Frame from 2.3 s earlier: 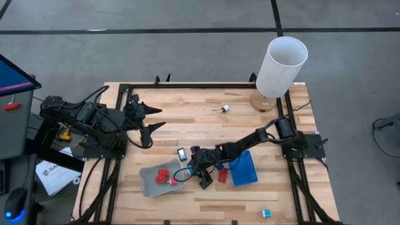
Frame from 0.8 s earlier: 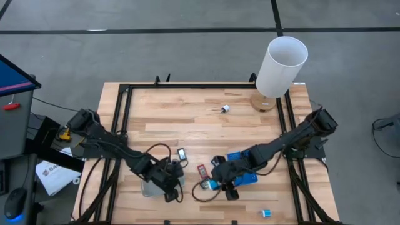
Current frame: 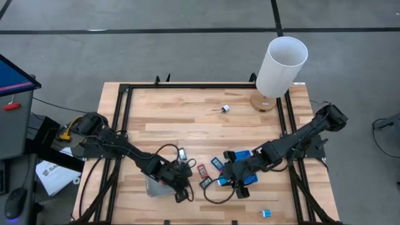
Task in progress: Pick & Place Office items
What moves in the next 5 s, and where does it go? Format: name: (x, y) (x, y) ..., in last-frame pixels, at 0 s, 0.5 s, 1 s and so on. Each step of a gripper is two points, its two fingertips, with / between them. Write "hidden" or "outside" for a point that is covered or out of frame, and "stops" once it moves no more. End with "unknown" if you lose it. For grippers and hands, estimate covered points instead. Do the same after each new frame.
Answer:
blue potentiometer: (222, 181) (221, 178) (219, 177) (217, 175) (205, 171) (191, 173) (180, 184) (179, 179) (179, 180) (179, 183) (183, 189)
robot's left gripper: (189, 186)/(189, 186) (189, 189)/(189, 189) (186, 194)/(186, 194) (191, 184)/(191, 184) (165, 152)/(165, 152) (154, 153)/(154, 153) (149, 144)/(149, 144) stops
robot's right gripper: (222, 185)/(220, 178) (220, 181)/(218, 175) (219, 180)/(217, 173) (217, 180)/(215, 174) (207, 177)/(206, 171) (189, 186)/(188, 180) (181, 191)/(180, 186) (180, 185)/(179, 180) (181, 185)/(180, 179) (182, 186)/(180, 179) (182, 177)/(182, 171)

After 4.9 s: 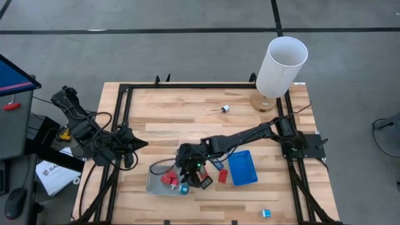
blue and white potentiometer: (266, 213) (266, 213) (266, 213) (266, 213) hidden hidden hidden hidden hidden (204, 161) (193, 169)
robot's left gripper: (148, 144)/(148, 144) (147, 144)/(147, 144) (147, 142)/(147, 143) (148, 135)/(149, 139) (155, 126)/(158, 134) (160, 127)/(163, 135) (160, 127)/(163, 135) (160, 127)/(163, 135) (160, 128)/(163, 135) (159, 132)/(162, 140) (156, 130)/(159, 138)
robot's right gripper: (181, 181)/(180, 175) (197, 171)/(196, 165) (219, 175)/(218, 168) (258, 191)/(259, 184) outside/(281, 218) (270, 219)/(268, 207) (267, 220)/(265, 207) (266, 221)/(265, 209) (258, 211)/(257, 206) (222, 174)/(222, 169) (189, 180)/(187, 175)

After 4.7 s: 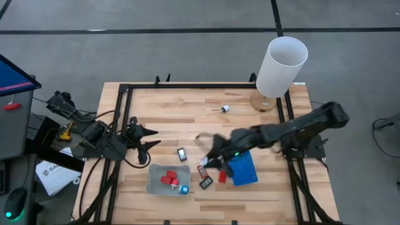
blue and white potentiometer: (204, 161) (182, 176) (180, 180) (180, 181) hidden hidden (182, 171) stops
robot's left gripper: (159, 133)/(161, 141) (153, 124)/(156, 131) (152, 122)/(155, 129) stops
robot's right gripper: (203, 167)/(202, 162) (183, 182)/(181, 177) (180, 187)/(178, 183) (181, 185)/(179, 180) (180, 182)/(179, 175) (190, 145)/(191, 140) (213, 105)/(222, 105) (220, 100)/(227, 106) (223, 103)/(228, 111) stops

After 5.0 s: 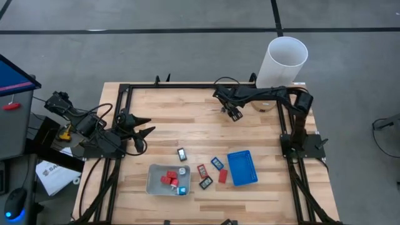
white potentiometer: (225, 109) (225, 109) hidden hidden hidden hidden hidden hidden hidden hidden (182, 178)
robot's left gripper: (152, 120)/(156, 127) (152, 120)/(156, 127) (152, 120)/(156, 127) (152, 120)/(156, 127) (152, 121)/(155, 128) (151, 121)/(155, 128) (151, 121)/(154, 128) (150, 120)/(154, 127) (150, 120)/(154, 127) (150, 121)/(154, 127) (144, 133)/(148, 138)
robot's right gripper: (224, 103)/(228, 110) (222, 106)/(226, 113) (223, 109)/(225, 112) (196, 112)/(200, 114) (187, 151)/(190, 149) (181, 173)/(184, 169) (181, 175)/(184, 170) (178, 180)/(180, 174) (181, 184)/(184, 177) (180, 176)/(185, 169) (212, 145)/(219, 138)

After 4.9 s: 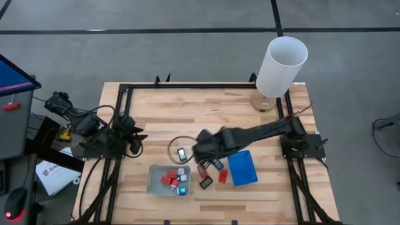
robot's left gripper: (144, 130)/(148, 135) (164, 154)/(170, 158) (175, 142)/(184, 142) (170, 154)/(185, 152) (171, 150)/(185, 147) (175, 151)/(187, 148) (178, 153)/(189, 150) (179, 152)/(187, 150) (178, 152)/(186, 149) (178, 152)/(184, 151) (182, 152)/(188, 150)
robot's right gripper: (205, 150)/(211, 143) (223, 140)/(231, 134) (229, 146)/(237, 141) (231, 151)/(239, 145) (232, 152)/(240, 145) (232, 150)/(240, 143) (232, 151)/(240, 144) (233, 152)/(241, 145) (234, 155)/(242, 148) stops

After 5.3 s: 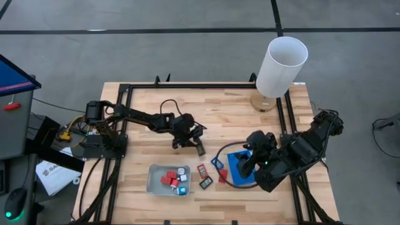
black rectangular module: (200, 149) (216, 148) (222, 147) (227, 139) (225, 119) (220, 117) (222, 116) (221, 115) (221, 114) stops
robot's left gripper: (196, 147)/(201, 144) (214, 146)/(217, 145) (219, 141)/(222, 142) (226, 136)/(228, 136) (218, 109)/(220, 110) (214, 106)/(217, 109) (215, 106)/(218, 109) (215, 106)/(217, 108) (214, 105)/(216, 108) (213, 100)/(215, 102) (212, 100)/(214, 102)
robot's right gripper: (235, 153)/(243, 146) (241, 141)/(248, 135) (240, 139)/(248, 134) (235, 145)/(241, 135) (231, 145)/(237, 136) (227, 128)/(235, 121) (221, 121)/(230, 115) (217, 115)/(225, 109) (218, 115)/(223, 111) stops

